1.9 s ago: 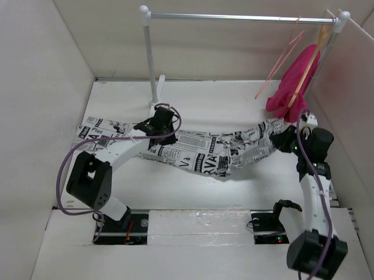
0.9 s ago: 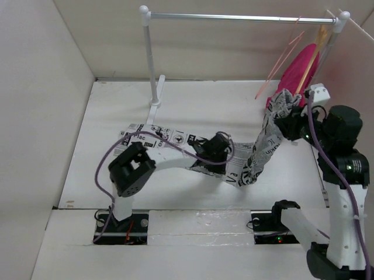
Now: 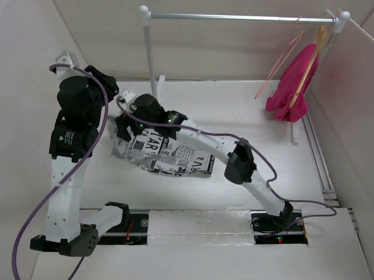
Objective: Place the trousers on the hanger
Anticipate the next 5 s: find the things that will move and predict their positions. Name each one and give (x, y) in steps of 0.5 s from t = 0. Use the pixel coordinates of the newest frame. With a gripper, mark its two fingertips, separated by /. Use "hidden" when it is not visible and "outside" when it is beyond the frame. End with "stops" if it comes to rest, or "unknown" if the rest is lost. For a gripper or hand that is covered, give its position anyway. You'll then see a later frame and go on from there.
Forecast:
pink wire hanger: (282, 59) (282, 59) (282, 59) (282, 59) (282, 59) (280, 58) (281, 57) (286, 52) (276, 73) (252, 114) (247, 124)
robot's left gripper: (105, 82)/(113, 77) (130, 118)/(138, 114) (121, 145)/(124, 143) (167, 101)/(169, 100) (174, 123)/(180, 122) (173, 123)/(179, 122) (175, 119)/(180, 118) (184, 94)/(190, 94) (223, 82)/(233, 83) (247, 108)/(256, 110) (249, 111)/(251, 112)
robot's right gripper: (119, 134)/(130, 123) (183, 144)/(183, 144) (213, 166)/(213, 166) (261, 79)/(279, 73) (263, 72)/(274, 72) (262, 68)/(267, 68) (259, 67)/(263, 68) (258, 70)/(258, 70) (251, 99)/(251, 99) (236, 133)/(236, 133) (234, 142)/(238, 141)

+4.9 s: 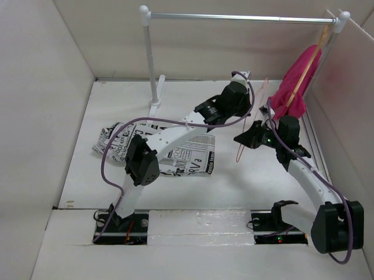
newspaper-print trousers: (158, 150) (158, 150) (158, 150) (158, 150) (182, 150) (194, 143) (207, 135) (217, 131) (225, 116) (235, 99) (238, 89)
pink wire hanger: (250, 119) (233, 146) (221, 159) (215, 155) (203, 150) (207, 135) (210, 119) (214, 105) (226, 83) (240, 59) (250, 47)
robot's left gripper: (249, 106)/(251, 106) (228, 140)/(230, 140) (216, 146)/(218, 146) (209, 142)/(211, 141) (199, 138)/(200, 138) (195, 139)/(196, 139) (205, 121)/(207, 121) (212, 95)/(214, 95) (208, 93)/(211, 93) (190, 81)/(212, 83) (174, 130)/(193, 131)
robot's right gripper: (234, 138)/(234, 138) (247, 150)/(247, 150) (219, 155)/(223, 153) (206, 154)/(207, 154) (232, 146)/(232, 146) (257, 157)/(257, 157) (246, 141)/(258, 137) (198, 126)/(210, 118) (194, 120)/(194, 120) (219, 77)/(219, 77) (230, 54)/(230, 54)

